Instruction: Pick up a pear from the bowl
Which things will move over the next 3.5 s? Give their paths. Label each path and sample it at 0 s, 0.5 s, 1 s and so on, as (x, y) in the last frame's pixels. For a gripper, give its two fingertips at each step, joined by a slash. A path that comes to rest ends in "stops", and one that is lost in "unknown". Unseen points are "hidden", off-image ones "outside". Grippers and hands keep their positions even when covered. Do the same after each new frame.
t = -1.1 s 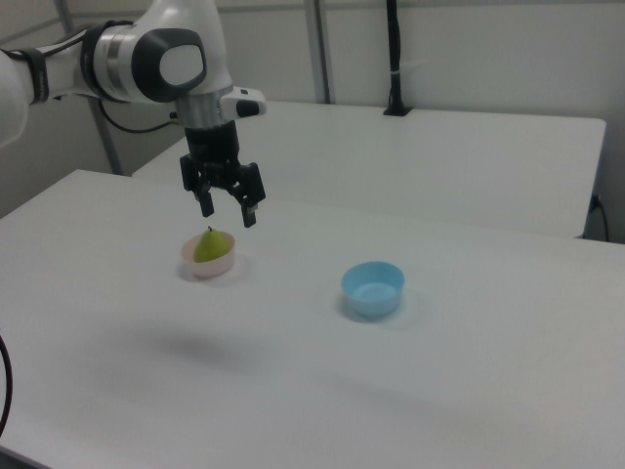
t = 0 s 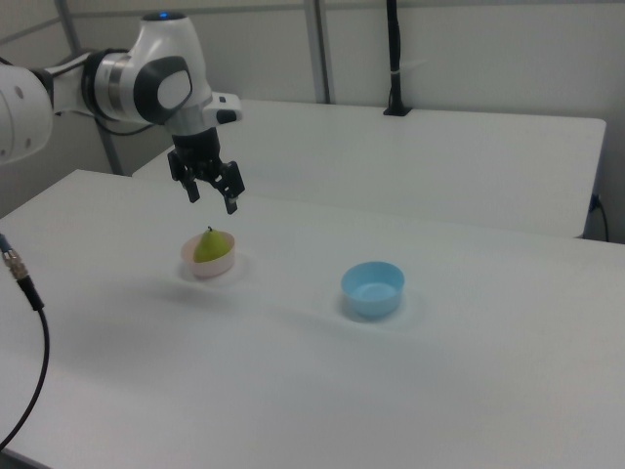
green pear: (211, 247) (210, 248) (210, 248) (214, 245) (218, 229) (226, 211) (239, 250) (253, 288)
gripper: (232, 212)/(198, 202) (223, 239)/(192, 229) (224, 250)/(200, 243) (224, 253)/(203, 248) (221, 227)/(200, 222) (242, 210)/(218, 204) (263, 268)/(237, 261) (269, 295)/(243, 289)

